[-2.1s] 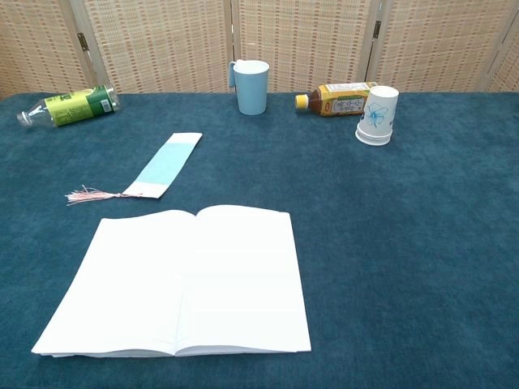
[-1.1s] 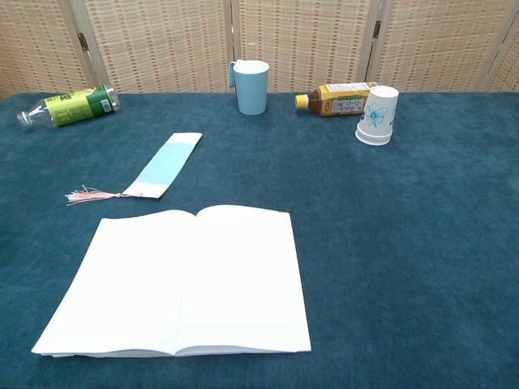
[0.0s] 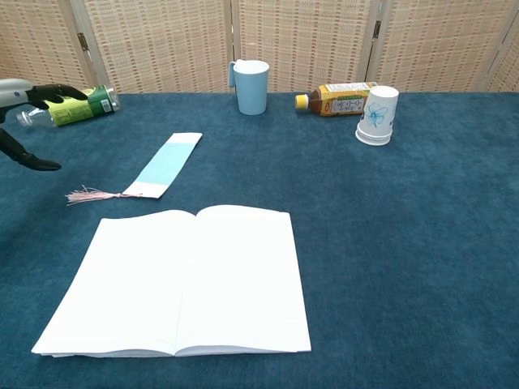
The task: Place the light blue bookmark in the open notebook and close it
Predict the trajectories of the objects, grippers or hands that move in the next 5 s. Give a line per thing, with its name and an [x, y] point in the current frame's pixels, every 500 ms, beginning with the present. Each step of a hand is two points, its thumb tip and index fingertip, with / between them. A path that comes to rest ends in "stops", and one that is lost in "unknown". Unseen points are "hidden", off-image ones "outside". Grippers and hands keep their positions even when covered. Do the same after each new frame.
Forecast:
light blue bookmark with pink tassel: [162, 167] [162, 167] [162, 167] [162, 167] [162, 167] [164, 168] [175, 172] [188, 178] stops
left robot hand: [60, 167]/[87, 98] [105, 135]/[126, 124] [125, 141]/[137, 135] [136, 146]/[144, 143] [147, 151]/[153, 148] [153, 157]/[158, 151] [174, 161]/[180, 153] [195, 166]/[207, 153] [175, 189]/[198, 154] [164, 205]/[190, 167] [146, 201]/[171, 165]

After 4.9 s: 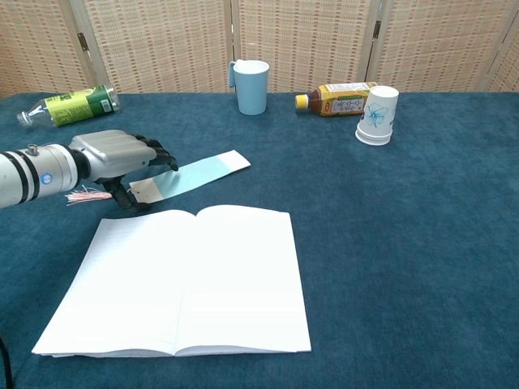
light blue bookmark with pink tassel: [187, 177] [178, 168] [177, 167] [177, 167] [177, 167] [179, 169] [183, 171] [186, 171] [189, 173] [193, 161] [207, 151]
left robot hand: [151, 206]/[177, 169] [126, 181]/[147, 147] [138, 179]/[157, 148] [161, 173]/[168, 147] [168, 178]/[173, 149] [175, 185]/[179, 156] [180, 187]/[183, 160] [176, 185]/[187, 160] [177, 185]/[192, 160] [178, 173]/[195, 147] [184, 165]/[210, 134]

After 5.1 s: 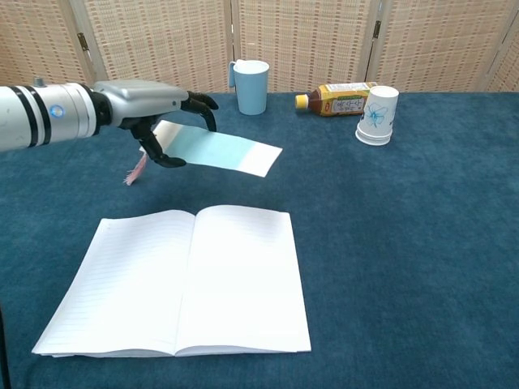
light blue bookmark with pink tassel: [210, 149] [237, 194] [248, 238] [237, 265] [218, 274] [224, 278] [229, 275] stops
left robot hand: [186, 163]/[213, 131] [204, 201]/[242, 172] [211, 232]/[258, 208] [198, 248]/[251, 231] [179, 253]/[234, 240] [184, 254]/[248, 235] [176, 224]/[246, 187] [133, 175]/[182, 120] [94, 157]/[133, 97] [73, 155]/[111, 91] [52, 160]/[89, 95]
right robot hand: outside outside outside outside outside outside outside outside outside [403, 278]/[324, 227] [323, 301]/[253, 264]

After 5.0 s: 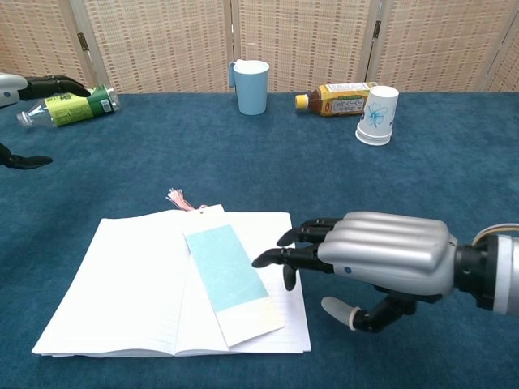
light blue bookmark with pink tassel: [229, 275] [229, 275] [217, 279] [214, 280] [212, 279] stops
left robot hand: [52, 160]/[89, 95] [44, 165]/[81, 100] [41, 169]/[79, 106] [36, 170]/[75, 107] [34, 172]/[71, 108] [31, 172]/[68, 108] [29, 174]/[66, 110] [31, 172]/[67, 108] [33, 169]/[70, 104] [47, 193]/[93, 129] [57, 242]/[117, 175]
right robot hand: [323, 301]/[253, 264] [301, 298]/[235, 266] [281, 317]/[214, 284] [264, 317]/[193, 283] [252, 309]/[185, 277] [233, 309]/[167, 279] [230, 311]/[164, 281] [230, 302]/[161, 269] [289, 240]/[225, 198] [403, 177]/[340, 125] outside

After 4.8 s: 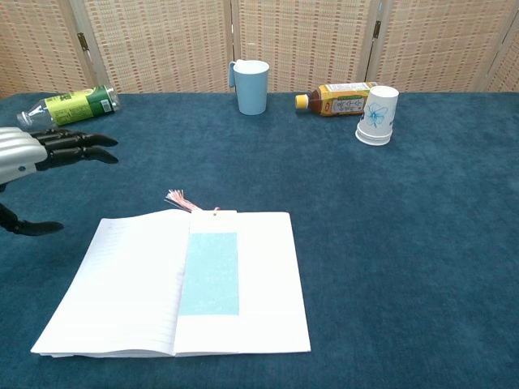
light blue bookmark with pink tassel: [209, 280] [209, 280] [210, 280] [212, 280] [215, 279] [229, 275] [247, 271] [257, 267] [252, 268] [228, 273] [214, 276]
lined notebook with white and orange cover: [181, 284] [181, 284] [182, 284] [185, 284] [187, 283] [201, 280] [218, 276] [228, 272] [224, 269] [207, 268] [208, 269]
left robot hand: [62, 226]/[118, 161] [48, 265]/[115, 196] [51, 298]/[122, 226] [69, 307]/[131, 241] [72, 308]/[134, 245] [86, 307]/[149, 246] [103, 306]/[156, 252] [116, 296]/[163, 253] [122, 278]/[160, 251] [116, 247]/[145, 237] [136, 222]/[156, 228]

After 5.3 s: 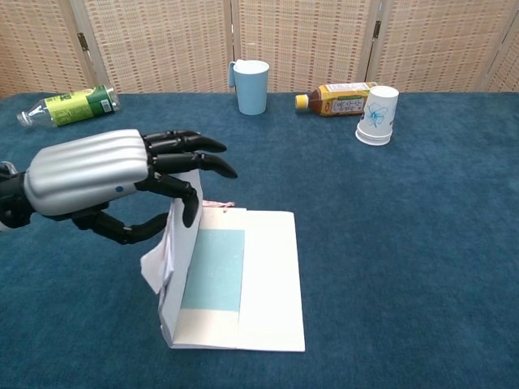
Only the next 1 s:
lined notebook with white and orange cover: [224, 271] [240, 277] [242, 279]
left robot hand: [172, 214]/[187, 226] [184, 195]/[224, 146] [80, 171]/[104, 93]

